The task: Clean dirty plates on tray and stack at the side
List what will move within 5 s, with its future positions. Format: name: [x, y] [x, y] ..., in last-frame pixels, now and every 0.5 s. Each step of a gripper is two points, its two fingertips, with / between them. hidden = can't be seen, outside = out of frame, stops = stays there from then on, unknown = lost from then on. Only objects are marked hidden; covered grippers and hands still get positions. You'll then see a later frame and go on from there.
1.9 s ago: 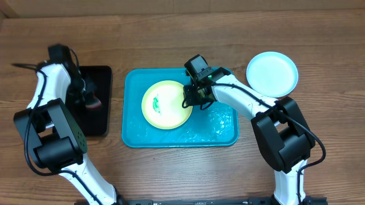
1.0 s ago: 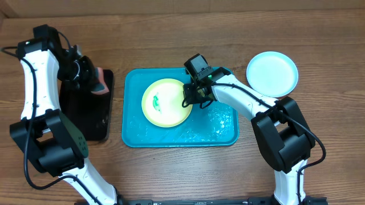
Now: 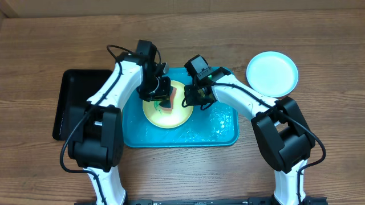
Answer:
green and red sponge: [169, 99] [169, 103] [151, 105] [164, 102] [159, 110] [160, 101] [163, 109] [154, 113] [168, 102] [170, 110] [148, 106]
robot's left gripper: [166, 97]/[166, 97] [166, 100]/[166, 100] [147, 99]/[147, 99] [166, 97]/[166, 97] [150, 107]/[150, 107] [164, 94]/[164, 94] [168, 107]/[169, 107] [151, 106]/[151, 106] [168, 97]/[168, 97] [166, 109]/[166, 109] [144, 100]/[144, 100]

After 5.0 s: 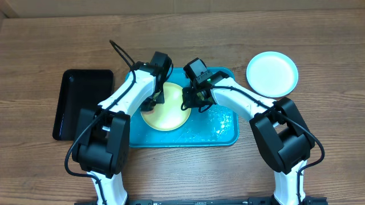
yellow plate: [166, 106] [166, 106] [167, 106] [167, 106] [167, 106] [167, 106] [167, 99] [168, 85] [169, 72] [174, 64] [177, 76]
green and red sponge: [148, 106] [168, 105] [165, 111] [136, 103] [119, 105] [102, 106] [94, 107] stops
robot's left gripper: [144, 100]/[144, 100] [170, 101]/[170, 101] [163, 111]/[163, 111] [132, 92]/[132, 92] [95, 83]/[95, 83] [86, 98]/[86, 97] [75, 96]/[89, 84] [59, 83]/[82, 64] stops
robot's right gripper: [189, 102]/[190, 102] [190, 102]/[190, 102] [190, 102]/[190, 102] [190, 102]/[190, 102] [190, 102]/[190, 102] [190, 102]/[190, 102] [190, 101]/[190, 101] [192, 84]/[192, 84] [180, 65]/[180, 65] [179, 59]/[179, 59] [188, 71]/[188, 71]

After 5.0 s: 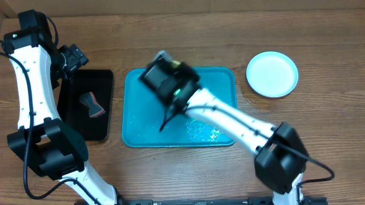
yellow plate: [177, 76] [232, 65] [266, 68] [272, 73] stops
robot's right gripper: [188, 71]/[188, 71] [257, 56]/[257, 56] [298, 77]/[298, 77] [281, 79]/[302, 87] [275, 82]/[298, 85] [230, 116]/[256, 110] [231, 118]/[256, 112] [229, 105]/[254, 95] [245, 123]/[272, 112] [250, 124]/[279, 112] [253, 121]/[284, 109]

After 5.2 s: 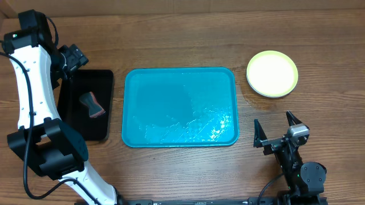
robot's left gripper: [59, 83]/[82, 64] [59, 83]/[82, 64] [59, 83]/[82, 64] [58, 84]/[82, 65] [56, 94]/[83, 78] [71, 84]/[102, 72] [100, 116]/[131, 117] [102, 116]/[133, 118] [100, 120]/[131, 120] [95, 122]/[126, 120] [93, 123]/[124, 120]

